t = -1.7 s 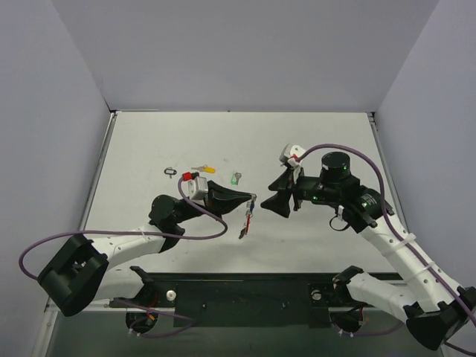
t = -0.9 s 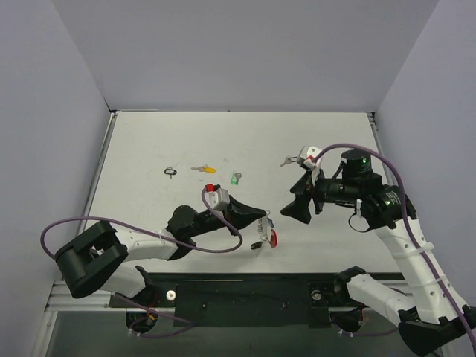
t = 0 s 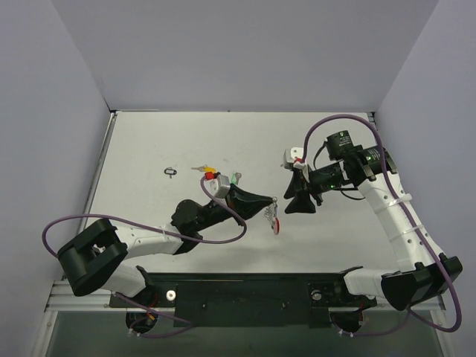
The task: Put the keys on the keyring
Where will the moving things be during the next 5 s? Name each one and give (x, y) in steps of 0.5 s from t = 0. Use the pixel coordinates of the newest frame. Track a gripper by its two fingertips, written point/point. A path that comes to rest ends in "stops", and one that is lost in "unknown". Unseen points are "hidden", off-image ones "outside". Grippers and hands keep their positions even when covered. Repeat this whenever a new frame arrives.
metal keyring with red handle and attached keys: (273, 218) (271, 220) (270, 222) (273, 224) (275, 225) (274, 225) (276, 225) (281, 225) (284, 227) stops
robot's left gripper: (272, 199)/(272, 199) (274, 202)/(274, 202) (273, 203)/(273, 203) (272, 204)/(272, 204) (271, 204)/(271, 204) (270, 204)/(270, 204) (261, 195)/(264, 205) (271, 202)/(274, 214) (282, 207)/(285, 217) (285, 205)/(286, 211) (288, 210)/(289, 212)
robot's right gripper: (285, 210)/(284, 198) (276, 205)/(276, 198) (275, 203)/(275, 200) (274, 204)/(274, 201) (272, 205)/(272, 202) (272, 204)/(272, 203) (278, 209)/(278, 207) (285, 209)/(285, 207) (287, 211)/(287, 209) stops

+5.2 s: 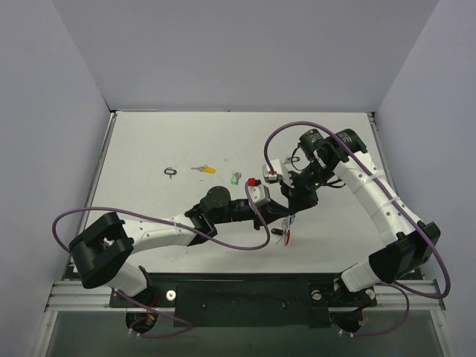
metal keyring with red handle and attached keys: (287, 229) (287, 231) (285, 231) (285, 232) (285, 231) (285, 230) (285, 228) (284, 225) (282, 225) stops
robot's left gripper: (288, 211)/(289, 214) (289, 214)/(289, 214) (287, 215)/(287, 215) (287, 214)/(288, 218) (287, 214)/(288, 217) (287, 213)/(287, 213) (285, 211)/(285, 211) (282, 209)/(282, 209) (281, 210)/(281, 210) (278, 209)/(278, 209) (277, 207)/(277, 207)
robot's right gripper: (290, 214)/(289, 212) (291, 215)/(291, 213) (289, 215)/(289, 213) (289, 214)/(289, 213) (289, 214)/(289, 213) (288, 213)/(288, 211) (288, 211)/(288, 208) (287, 211)/(287, 206) (284, 212)/(282, 207) (281, 208)/(280, 205) (281, 207)/(280, 205)

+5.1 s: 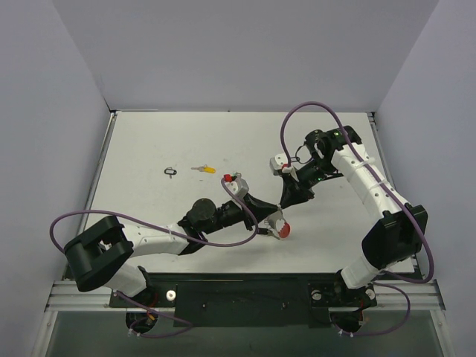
robot's left gripper: (277, 207)/(277, 207) (276, 208)/(276, 208) (275, 208)/(277, 210) (267, 203)/(273, 216) (283, 207)/(285, 213) (284, 208)/(286, 214) (287, 213)/(287, 213) (278, 210)/(278, 210) (275, 202)/(275, 202) stops
robot's right gripper: (281, 208)/(280, 205) (280, 209)/(278, 207) (282, 213)/(281, 211) (288, 214)/(288, 213) (288, 215)/(288, 213) (288, 215)/(288, 213) (289, 215)/(289, 213) (294, 215)/(293, 205) (288, 213)/(285, 202) (284, 207)/(282, 198) (278, 205)/(278, 202)

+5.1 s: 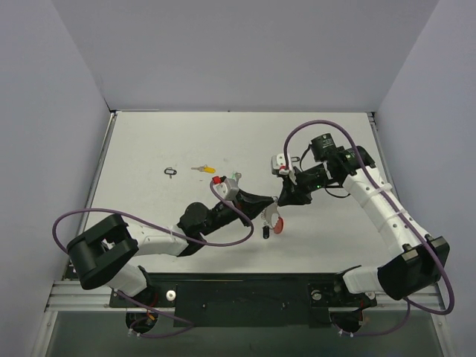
metal keyring with red handle and attached keys: (273, 218) (268, 214) (270, 220) (273, 226) (273, 226) (274, 227) (278, 226) (281, 227) stops
robot's left gripper: (272, 199)/(272, 199) (268, 195)/(268, 195) (270, 199)/(270, 199) (273, 208)/(273, 208) (273, 208)/(273, 208) (274, 209)/(274, 209) (269, 198)/(273, 211) (276, 207)/(278, 218) (284, 209)/(286, 215) (286, 210)/(287, 214) (287, 211)/(287, 211)
robot's right gripper: (278, 205)/(278, 203) (272, 204)/(272, 201) (282, 203)/(283, 193) (278, 209)/(277, 199) (276, 214)/(276, 207) (276, 214)/(276, 212) (283, 212)/(283, 210) (288, 216)/(288, 214) stops

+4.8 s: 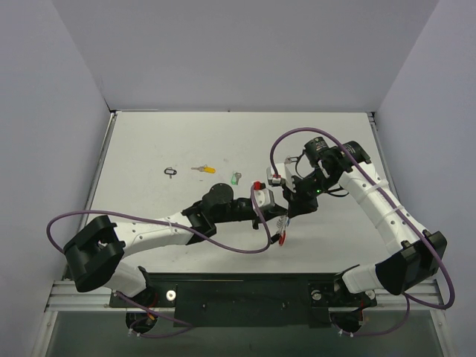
metal keyring with red handle and attached keys: (283, 230) (278, 224) (272, 214) (273, 204) (277, 200) (273, 202) (267, 203) (268, 204) (268, 210) (267, 212) (268, 215)
robot's left gripper: (287, 212)/(287, 212) (277, 206)/(277, 206) (272, 191)/(272, 191) (271, 186)/(271, 186) (271, 185)/(271, 185) (270, 184)/(270, 184) (269, 184)/(269, 184) (266, 186)/(266, 186) (268, 191)/(268, 191) stops
robot's right gripper: (289, 216)/(289, 214) (293, 211)/(293, 201) (288, 205)/(287, 195) (282, 191)/(283, 183) (276, 194)/(278, 187) (272, 200)/(273, 191) (283, 192)/(285, 183) (278, 189)/(279, 184) (272, 192)/(273, 186) (271, 195)/(272, 192) (271, 195)/(271, 193)

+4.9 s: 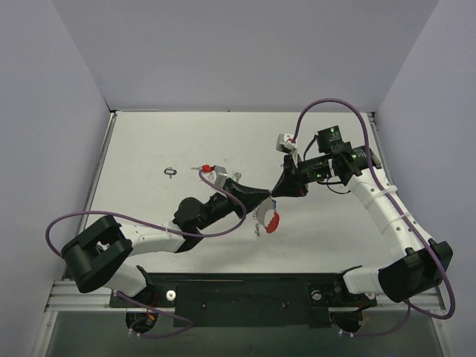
metal keyring with red handle and attached keys: (267, 216) (271, 215) (286, 213) (283, 219) (304, 211) (320, 197) (337, 177) (344, 170) (332, 170) (327, 174) (329, 177)
robot's left gripper: (269, 192)/(269, 192) (271, 195)/(271, 195) (270, 196)/(272, 200) (264, 194)/(267, 201) (242, 190)/(250, 201) (230, 202)/(236, 215) (217, 198)/(226, 214) (212, 200)/(222, 216) (209, 198)/(220, 214) (208, 197)/(219, 212) (171, 167)/(192, 170)
robot's right gripper: (271, 195)/(271, 193) (275, 197)/(275, 195) (289, 202)/(289, 200) (295, 202)/(295, 200) (314, 196)/(314, 194) (329, 185)/(330, 183) (347, 159)/(349, 158) (351, 151)/(352, 150) (319, 157)/(320, 156) (318, 164)/(322, 160) (342, 166)/(365, 157)

